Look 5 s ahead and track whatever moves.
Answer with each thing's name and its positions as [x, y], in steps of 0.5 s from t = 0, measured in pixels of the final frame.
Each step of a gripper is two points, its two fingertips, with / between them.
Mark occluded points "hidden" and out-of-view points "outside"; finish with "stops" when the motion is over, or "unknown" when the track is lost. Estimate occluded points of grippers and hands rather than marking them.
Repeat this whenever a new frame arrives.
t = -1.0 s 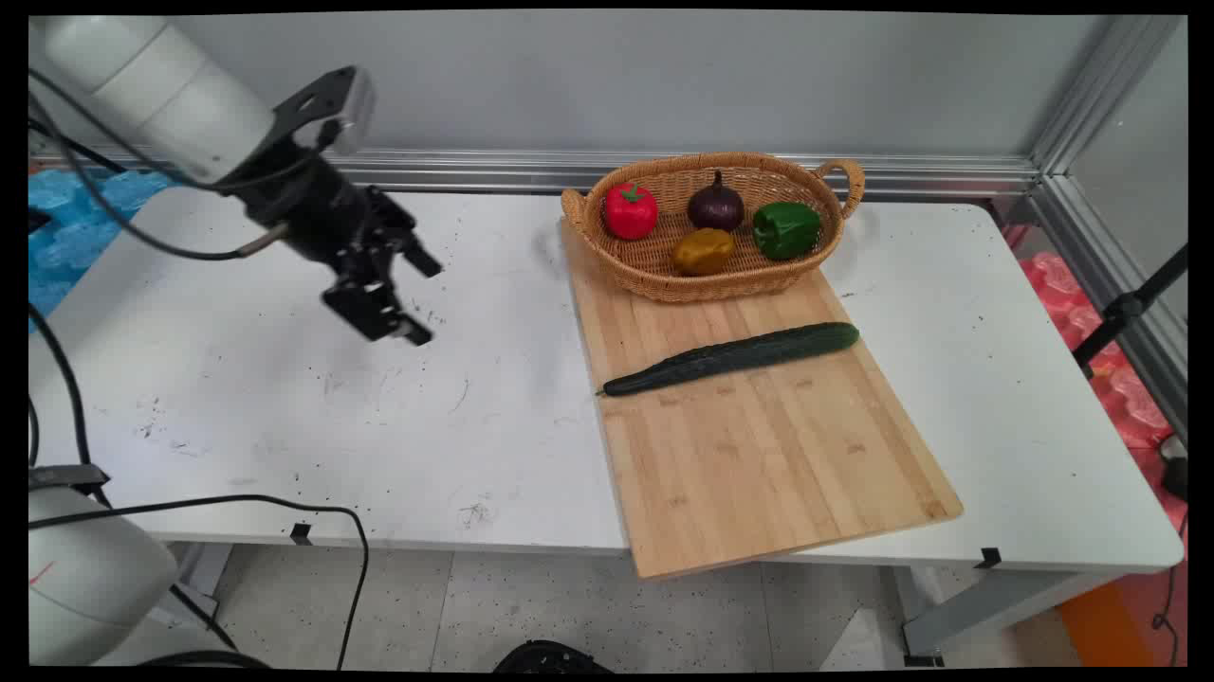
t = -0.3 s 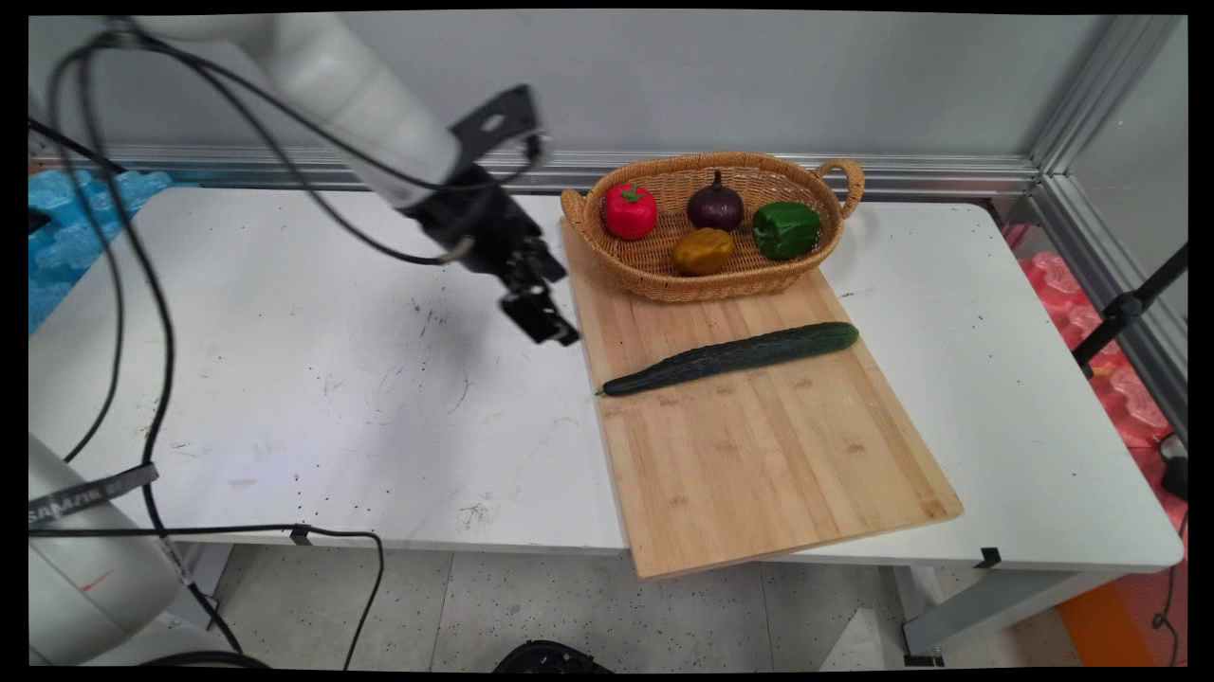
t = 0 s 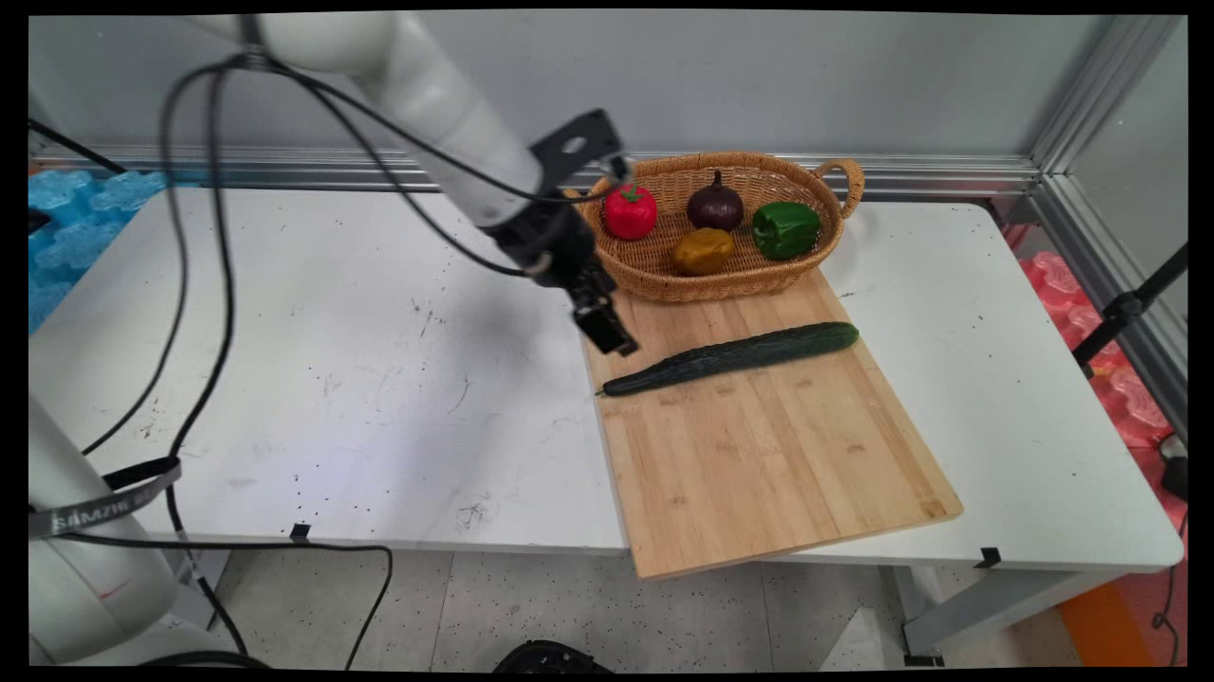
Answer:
dark green cucumber: [730, 356] [730, 356] [730, 356] [734, 359] [734, 336] [731, 296] [708, 219] [683, 169] [685, 154] [690, 143] [686, 138]
robot gripper: [628, 350]/[609, 290] [686, 368]/[664, 310] [727, 381]/[706, 326] [741, 378]/[727, 341] [742, 351]/[731, 322] [738, 311]/[727, 282] [712, 233]/[702, 204] [693, 182]/[679, 154] [698, 166]/[681, 141] [700, 157]/[688, 130] [690, 154]/[683, 126]

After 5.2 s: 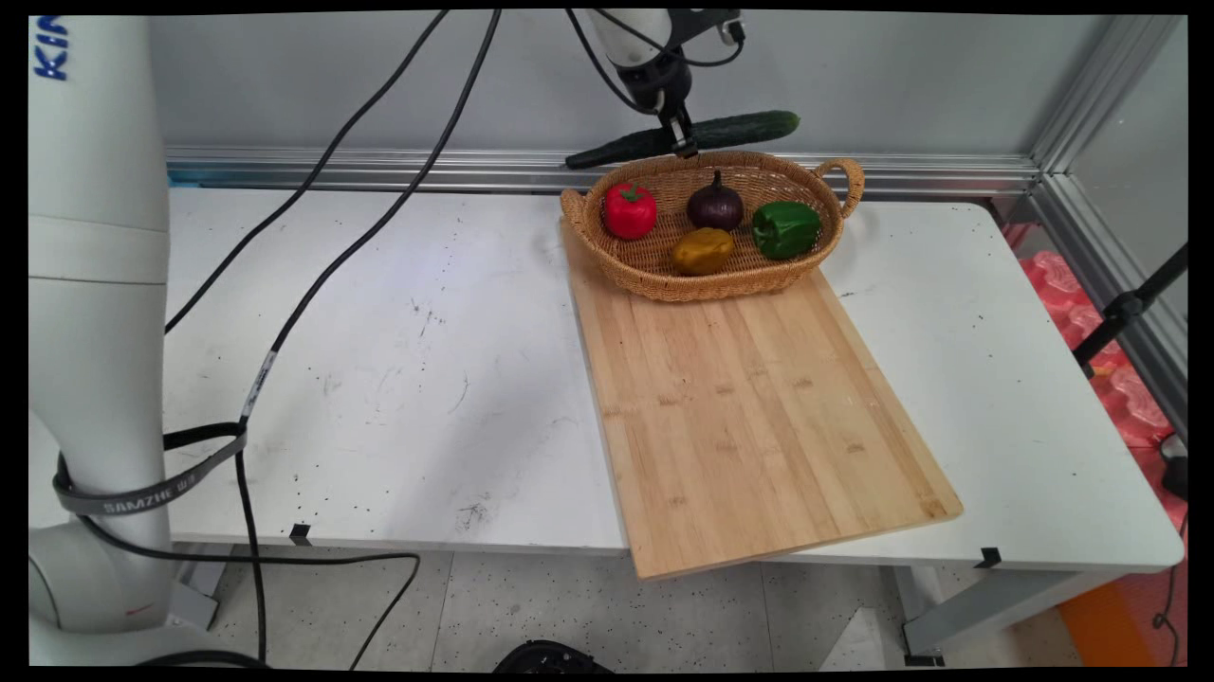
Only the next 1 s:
dark green cucumber: [685, 136] [680, 147] [677, 170]
robot gripper: [687, 153]/[681, 125] [679, 164]/[677, 136] [677, 180]/[675, 155]

